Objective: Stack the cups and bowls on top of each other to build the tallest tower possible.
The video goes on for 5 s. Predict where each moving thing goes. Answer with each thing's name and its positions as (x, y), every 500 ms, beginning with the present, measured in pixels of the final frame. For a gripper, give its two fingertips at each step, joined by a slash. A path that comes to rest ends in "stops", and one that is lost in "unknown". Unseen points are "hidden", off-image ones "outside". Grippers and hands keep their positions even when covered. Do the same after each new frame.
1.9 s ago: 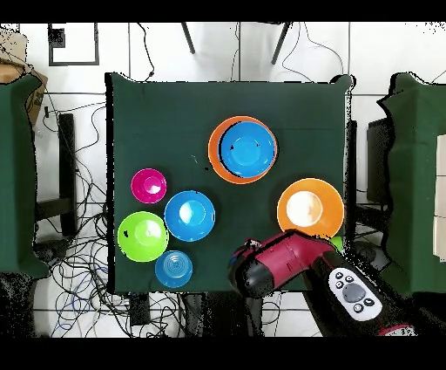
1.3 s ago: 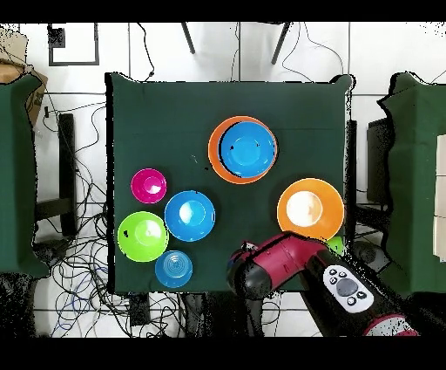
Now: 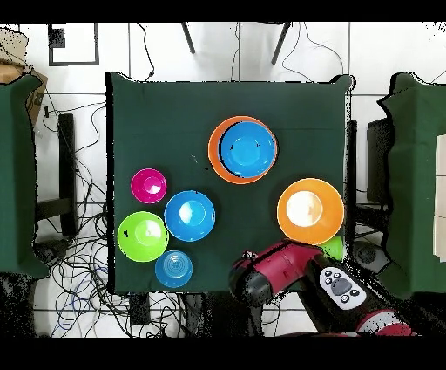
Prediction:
robot gripper: (246, 272)/(259, 259) (246, 275)/(259, 262) (247, 277)/(260, 264) (248, 278)/(261, 265) (249, 279)/(262, 266) (254, 273)/(268, 260) (255, 262)/(268, 249) (252, 246)/(266, 232) (251, 249)/(264, 235) (251, 263)/(264, 249) (250, 279)/(262, 266)

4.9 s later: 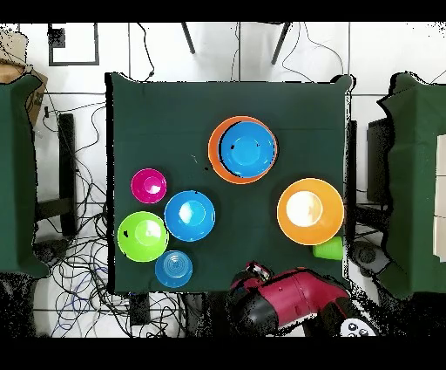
robot gripper: (249, 276)/(261, 263) (253, 288)/(266, 276) (267, 301)/(279, 288) (277, 312)/(291, 299) (274, 319)/(287, 308) (265, 315)/(277, 304) (263, 314)/(276, 303) (263, 306)/(276, 294) (263, 291)/(276, 279) (262, 278)/(275, 265) (257, 276)/(270, 262)

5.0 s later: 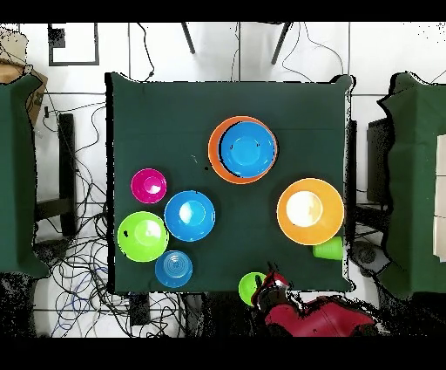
small green bowl: (256, 289) (256, 289) (256, 289) (256, 289) (256, 289) (255, 289) (255, 290) (255, 292) (255, 293) (256, 296) (257, 299)
robot gripper: (257, 276)/(270, 262) (249, 280)/(262, 266) (251, 281)/(263, 267) (257, 278)/(269, 264) (264, 273)/(276, 259) (262, 278)/(274, 264) (257, 285)/(268, 271) (259, 291)/(270, 278) (263, 297)/(272, 286) (264, 299)/(271, 291) (265, 300)/(270, 294)

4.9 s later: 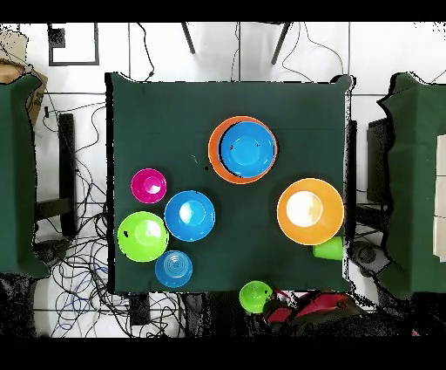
small green bowl: (256, 297) (260, 305) (263, 306) (264, 308) (268, 303) (270, 293) (270, 283) (267, 275) (256, 277) (245, 305) (242, 312)
robot gripper: (265, 299)/(270, 293) (265, 302)/(270, 296) (268, 304)/(273, 298) (270, 305)/(275, 299) (273, 301)/(278, 295) (276, 294)/(281, 289) (277, 289)/(282, 284) (274, 285)/(279, 279) (265, 285)/(271, 280) (253, 303)/(258, 298) (248, 306)/(254, 301)

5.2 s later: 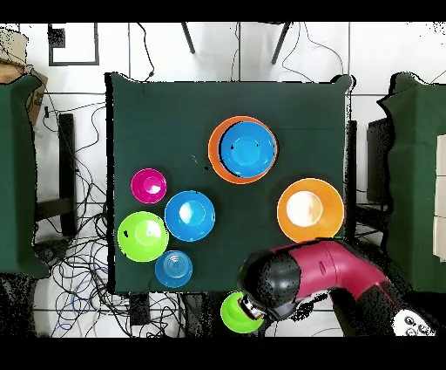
small green bowl: (242, 312) (240, 293) (240, 271) (243, 255) (247, 246) (253, 233) (248, 215) (247, 201) (258, 197) (256, 183) (252, 175)
robot gripper: (248, 304)/(254, 299) (247, 286)/(252, 281) (247, 265)/(253, 260) (250, 250)/(255, 245) (254, 240)/(260, 235) (259, 226)/(265, 221) (255, 207)/(260, 202) (254, 193)/(260, 188) (267, 186)/(272, 181) (264, 171)/(270, 166) (261, 163)/(266, 158)

